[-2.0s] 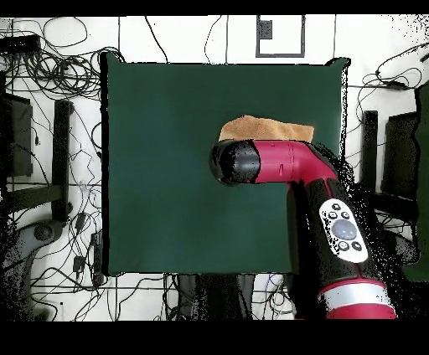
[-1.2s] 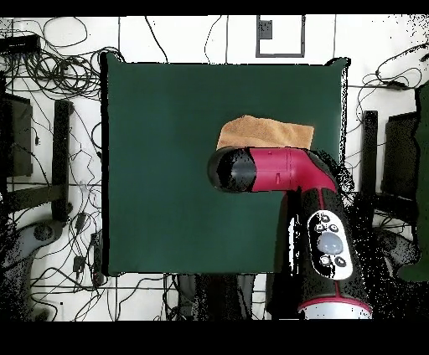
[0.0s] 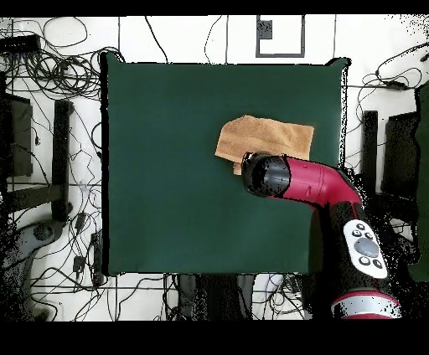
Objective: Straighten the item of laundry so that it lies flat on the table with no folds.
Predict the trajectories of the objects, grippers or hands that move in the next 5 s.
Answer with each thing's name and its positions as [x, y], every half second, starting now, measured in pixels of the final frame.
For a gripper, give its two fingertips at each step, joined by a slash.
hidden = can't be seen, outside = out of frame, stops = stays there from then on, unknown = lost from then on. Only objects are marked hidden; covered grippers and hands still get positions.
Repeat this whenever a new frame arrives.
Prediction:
gripper: [257, 159]/[270, 162] [245, 161]/[258, 164] [244, 161]/[258, 164] [251, 161]/[264, 164] [251, 159]/[264, 163] [249, 166]/[262, 169] [252, 168]/[264, 171] [257, 169]/[261, 170] [257, 168]/[257, 168] stops

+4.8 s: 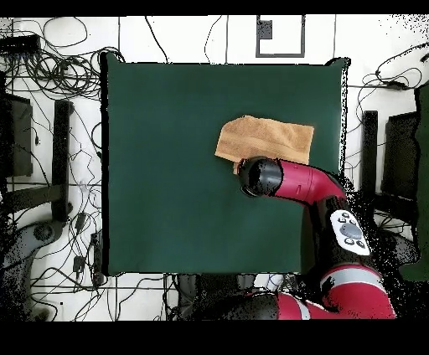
gripper: [257, 168]/[257, 168] [257, 168]/[257, 168] [250, 166]/[263, 170] [249, 166]/[262, 169] [242, 166]/[255, 168] [237, 158]/[250, 160] [246, 149]/[259, 152] [254, 143]/[268, 145] [248, 147]/[261, 146] [245, 149]/[258, 150] [240, 148]/[253, 153]

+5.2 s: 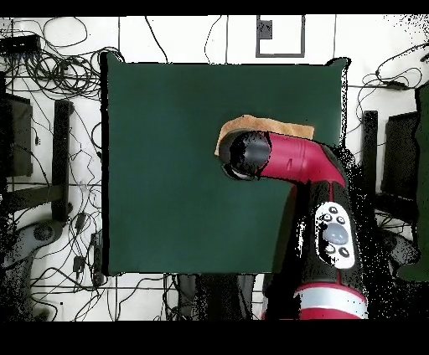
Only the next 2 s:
gripper: [249, 152]/[261, 159] [266, 164]/[277, 173] [278, 168]/[288, 179] [292, 167]/[299, 180] [307, 159]/[311, 173]

